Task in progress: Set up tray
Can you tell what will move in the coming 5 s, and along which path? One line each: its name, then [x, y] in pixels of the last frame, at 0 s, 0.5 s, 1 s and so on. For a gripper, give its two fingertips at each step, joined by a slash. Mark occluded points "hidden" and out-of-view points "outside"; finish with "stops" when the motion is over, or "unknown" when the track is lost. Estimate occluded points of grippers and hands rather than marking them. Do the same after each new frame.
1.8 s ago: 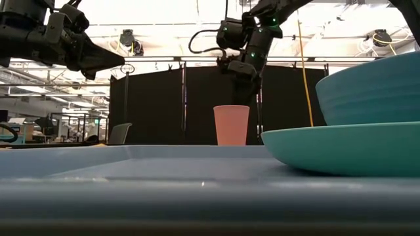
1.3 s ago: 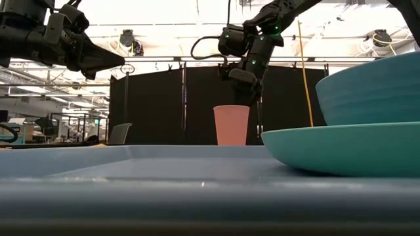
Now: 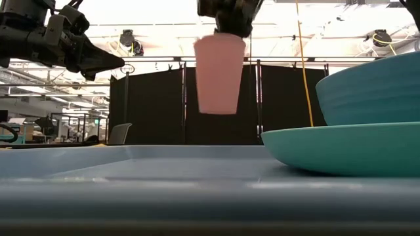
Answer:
pink cup: [219, 73] [230, 119] [233, 119] stops
robot's left gripper: [125, 61]/[124, 60] [125, 61]/[125, 59] [125, 60]/[125, 59] [125, 60]/[125, 59] [125, 63]/[124, 61] [124, 68]/[123, 66] [124, 67]/[123, 66] [122, 94]/[123, 93] [121, 117]/[126, 114] [94, 143]/[103, 142] [90, 156]/[99, 154]
robot's right gripper: [212, 64]/[212, 64] [219, 96]/[219, 96] [224, 102]/[224, 102] [226, 103]/[226, 105] [235, 59]/[234, 64] [288, 3]/[288, 4] [311, 45]/[311, 45] [308, 67]/[308, 67] [311, 65]/[311, 65] [316, 64]/[316, 64] [317, 70]/[317, 70]

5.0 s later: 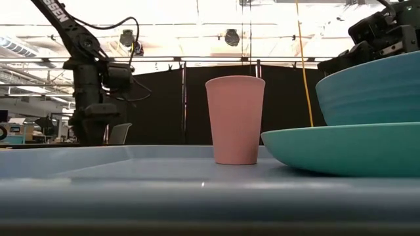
yellow cloth napkin: [96, 147] [96, 147] [96, 147] [96, 147] [96, 147] [101, 140] [126, 107] [151, 74] [153, 54] [151, 36] [109, 90]
robot's left gripper: [90, 156]/[99, 154] [102, 146]/[106, 140] [96, 147]/[99, 141] [95, 151]/[98, 147] [97, 156]/[99, 155] [100, 152]/[100, 152] [134, 100]/[134, 99] [153, 18]/[153, 18] outside outside outside
robot's right gripper: [317, 70]/[317, 70] [317, 71]/[317, 71] [317, 73]/[317, 73] [317, 73]/[317, 73] [317, 73]/[317, 73] [317, 73]/[317, 73] [317, 73]/[317, 73] [317, 72]/[317, 72] [316, 65]/[316, 65] [320, 60]/[320, 60] [319, 55]/[319, 55]

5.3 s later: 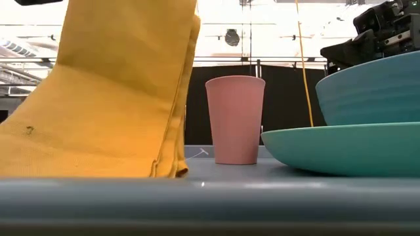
yellow cloth napkin: [108, 98] [108, 126] [105, 140] [100, 150] [97, 153] [97, 153] [99, 153] [101, 154] [102, 155] [104, 158] [105, 160]
robot's left gripper: outside [132, 58]/[133, 58] [138, 99]/[138, 99] [121, 95]/[128, 95] [147, 55]/[142, 35] [181, 91]/[180, 86] [154, 156]/[153, 179] [155, 157]/[153, 176] [157, 175]/[156, 176] [149, 187]/[144, 190] [177, 117]/[165, 72]

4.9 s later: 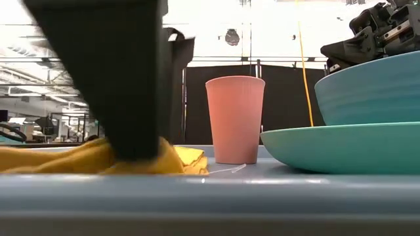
robot's left gripper: [170, 148]/[154, 126] [137, 26]/[128, 2] outside outside outside [115, 11]/[115, 11] outside outside outside outside outside
robot's right gripper: [320, 54]/[320, 54] [320, 55]/[320, 55] [320, 54]/[320, 54] [320, 57]/[320, 57] [320, 58]/[320, 58] [324, 58]/[324, 58] [325, 65]/[325, 65] [325, 66]/[325, 66] [324, 61]/[324, 61] stops

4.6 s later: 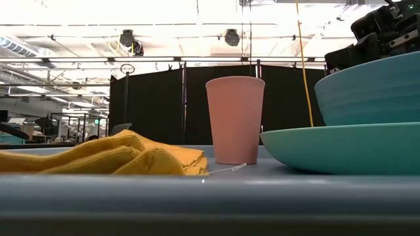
orange-handled fork: hidden hidden hidden hidden [69, 71] [104, 83] [161, 130] [163, 147] [169, 160] stops
robot's left gripper: outside outside outside outside [131, 73]/[133, 72] [188, 89]/[189, 88] [185, 121]/[187, 120] [182, 139]/[186, 137] [177, 139]/[193, 133] [78, 39]/[84, 35] [177, 10]/[178, 8]
robot's right gripper: [324, 61]/[324, 61] [324, 61]/[324, 61] [324, 60]/[324, 60] [323, 58]/[323, 58] [323, 57]/[323, 57] [323, 57]/[323, 57] [323, 57]/[323, 57] [323, 56]/[323, 56] [323, 56]/[323, 56] [323, 55]/[323, 55] [323, 51]/[323, 51]

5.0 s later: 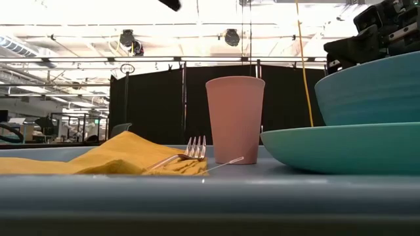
orange-handled spoon: hidden hidden hidden hidden hidden hidden hidden [18, 118] [60, 69] [106, 121] [129, 153]
robot's left gripper: [177, 10]/[178, 8] [67, 84]/[74, 80] outside outside outside outside outside outside [130, 81]/[132, 80] [143, 145]/[145, 144] [147, 151]/[149, 150]
robot's right gripper: [323, 51]/[323, 51] [323, 60]/[323, 60] [323, 64]/[323, 64] [323, 60]/[323, 60] [323, 59]/[323, 59] [323, 59]/[323, 59] [323, 59]/[323, 59] [323, 56]/[323, 56] [323, 56]/[323, 56] [323, 60]/[323, 60] [323, 61]/[323, 61]

